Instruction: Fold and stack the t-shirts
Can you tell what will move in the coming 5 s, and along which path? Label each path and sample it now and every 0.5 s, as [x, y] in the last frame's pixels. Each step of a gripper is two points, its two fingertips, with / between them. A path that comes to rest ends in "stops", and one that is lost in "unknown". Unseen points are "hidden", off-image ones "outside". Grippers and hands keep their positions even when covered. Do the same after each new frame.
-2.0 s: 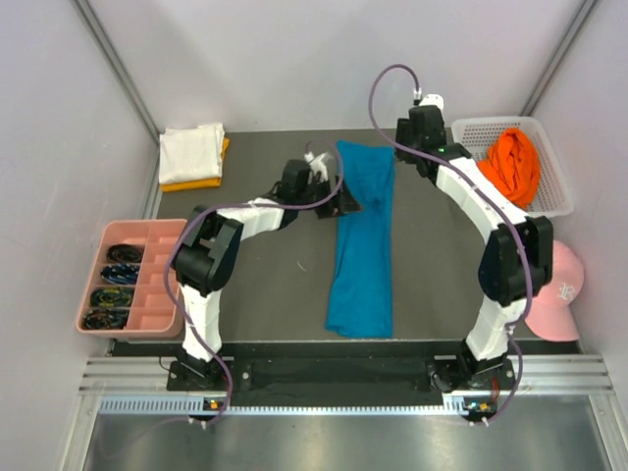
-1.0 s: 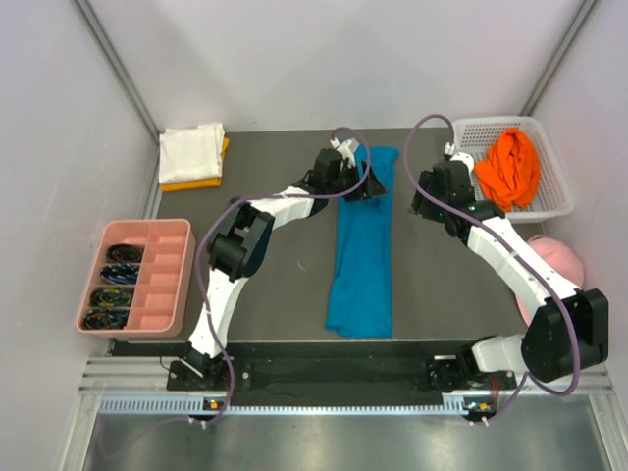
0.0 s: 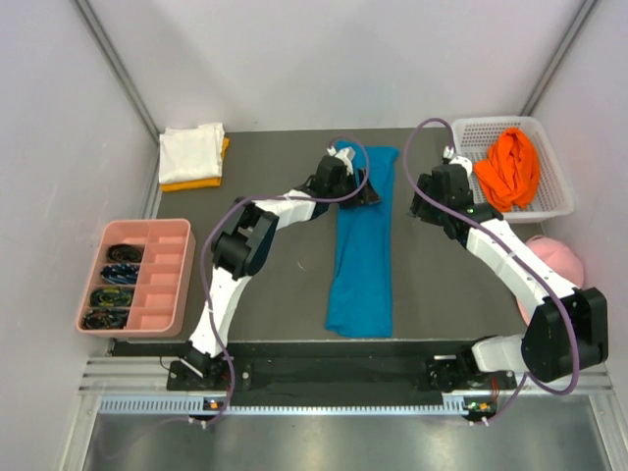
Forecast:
robot's left gripper: [364, 202]/[380, 199] [371, 203]/[374, 202] [373, 203]/[373, 203] [366, 200]/[366, 200] [359, 203]/[361, 203] [339, 200]/[357, 202] [315, 186]/[334, 186] [309, 199]/[327, 198] [305, 200]/[323, 199] [302, 203]/[320, 202] [299, 198]/[318, 197]
robot's right gripper: [413, 206]/[433, 212] [412, 209]/[432, 214] [411, 210]/[431, 215] [408, 211]/[428, 217] [406, 212]/[426, 217] [401, 212]/[421, 218] [381, 198]/[399, 203] [347, 181]/[359, 186] [350, 192]/[360, 200] [350, 199]/[360, 207] [355, 178]/[366, 185]

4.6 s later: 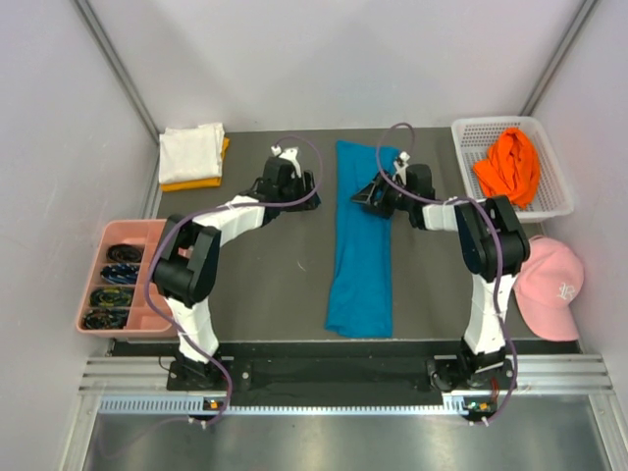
teal t-shirt: [363, 241] [363, 241] [363, 241] [363, 241] [363, 241] [363, 241] [363, 241] [363, 241] [364, 236] [365, 221] [365, 207]
robot's left gripper: [301, 202]/[319, 201] [297, 207]/[315, 205] [304, 265]/[322, 266] [307, 298]/[325, 300] [321, 316]/[338, 319] [324, 319]/[340, 322] [325, 322]/[339, 324] [333, 325]/[333, 325] [336, 320]/[336, 320] [346, 277]/[346, 277] [339, 224]/[339, 224]
robot's right gripper: [351, 198]/[362, 206] [363, 179]/[376, 185] [397, 262]/[415, 269] [392, 309]/[410, 316] [382, 321]/[401, 327] [380, 321]/[396, 327] [382, 324]/[391, 327] [385, 330]/[385, 330] [389, 322]/[389, 322] [388, 288]/[388, 288] [395, 231]/[395, 231]

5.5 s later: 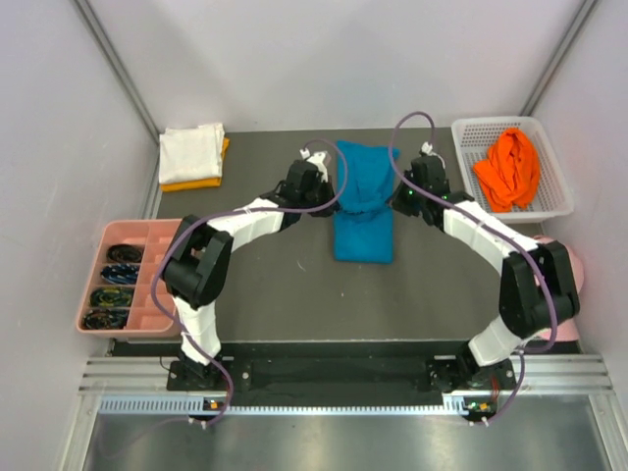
robot's left gripper: [340, 208]/[340, 208] [341, 199]/[341, 199] [343, 191]/[344, 190] [307, 185]/[329, 179] [294, 189]/[318, 184] [275, 189]/[299, 181] [276, 192]/[300, 183] [277, 192]/[301, 183] [298, 188]/[320, 182] [315, 188]/[335, 183] [316, 190]/[335, 185]
robot's right gripper: [388, 202]/[388, 202] [384, 194]/[384, 194] [388, 193]/[393, 196] [398, 184]/[410, 191] [376, 181]/[387, 186] [351, 199]/[360, 205] [352, 181]/[363, 186] [378, 172]/[392, 175] [380, 178]/[395, 181] [360, 196]/[372, 199] [361, 186]/[373, 189]

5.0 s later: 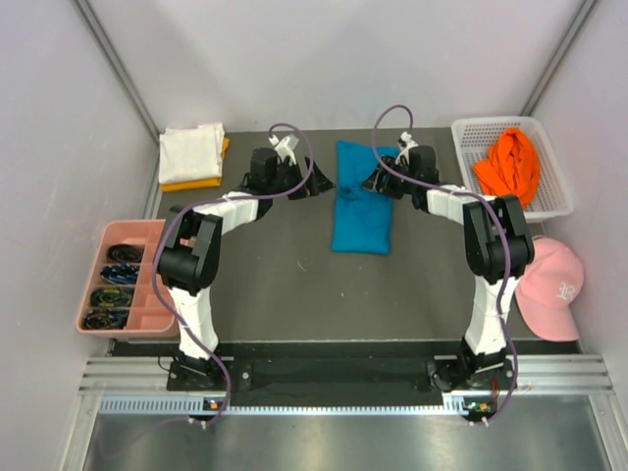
robot's left gripper: [316, 190]/[335, 185] [312, 189]/[333, 187] [343, 189]/[368, 196] [340, 203]/[364, 209] [347, 194]/[369, 199] [345, 186]/[361, 185] [363, 203]/[380, 204] [360, 192]/[377, 195] [360, 189]/[377, 191] [344, 187]/[366, 191] [301, 223]/[328, 229]
robot's right gripper: [361, 186]/[373, 189] [388, 177]/[404, 181] [405, 183]/[422, 188] [405, 197]/[422, 203] [404, 198]/[421, 204] [404, 199]/[421, 205] [404, 200]/[420, 206] [403, 202]/[420, 208] [403, 204]/[420, 209] [403, 212]/[420, 218] [393, 237]/[412, 240]

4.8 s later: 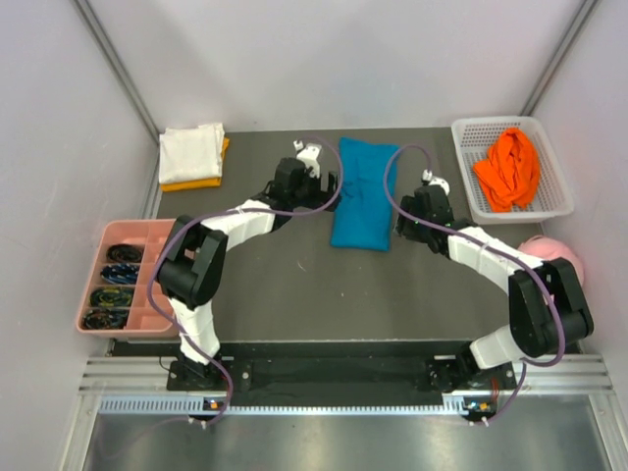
teal t-shirt: [365, 194] [365, 194] [365, 194] [365, 194] [365, 194] [365, 194] [365, 194] [365, 196] [361, 210] [357, 224] [355, 239]
robot's left gripper: [314, 193]/[341, 199] [307, 228]/[335, 234] [307, 235]/[335, 242] [312, 236]/[333, 241] [319, 242]/[337, 247] [323, 240]/[341, 244] [326, 240]/[343, 244] [329, 240]/[343, 243] [338, 242]/[338, 242] [337, 259]/[337, 259] [328, 294]/[328, 294]
robot's right gripper: [396, 227]/[413, 231] [392, 246]/[410, 249] [387, 246]/[405, 249] [384, 245]/[401, 249] [384, 242]/[391, 243] [383, 242]/[390, 243] [384, 243]/[385, 243] [384, 243]/[384, 243] [384, 243]/[384, 243] [390, 256]/[390, 256] [383, 294]/[383, 294]

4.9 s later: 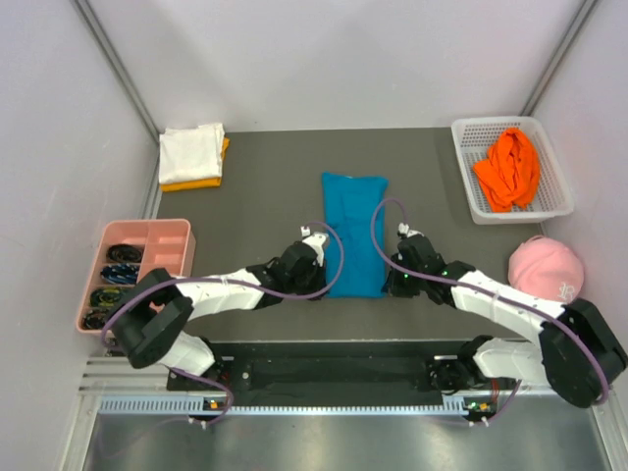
teal t-shirt: [354, 235] [356, 258] [355, 247] [355, 242] [354, 234] [353, 228] stops
robot's left gripper: [328, 291]/[328, 291] [333, 317]/[333, 317] [333, 285]/[333, 285] [329, 252]/[329, 252] [330, 218]/[330, 218] [332, 199]/[332, 199] [328, 195]/[331, 195] [292, 187]/[311, 188] [279, 180]/[306, 179] [296, 220]/[321, 219] [304, 221]/[331, 222]
robot's right gripper: [383, 289]/[383, 289] [390, 310]/[390, 310] [393, 286]/[393, 286] [385, 247]/[385, 247] [381, 213]/[381, 213] [376, 193]/[376, 193] [373, 185]/[373, 185] [383, 186]/[395, 189] [388, 185]/[402, 188] [383, 219]/[404, 223] [378, 224]/[402, 228]

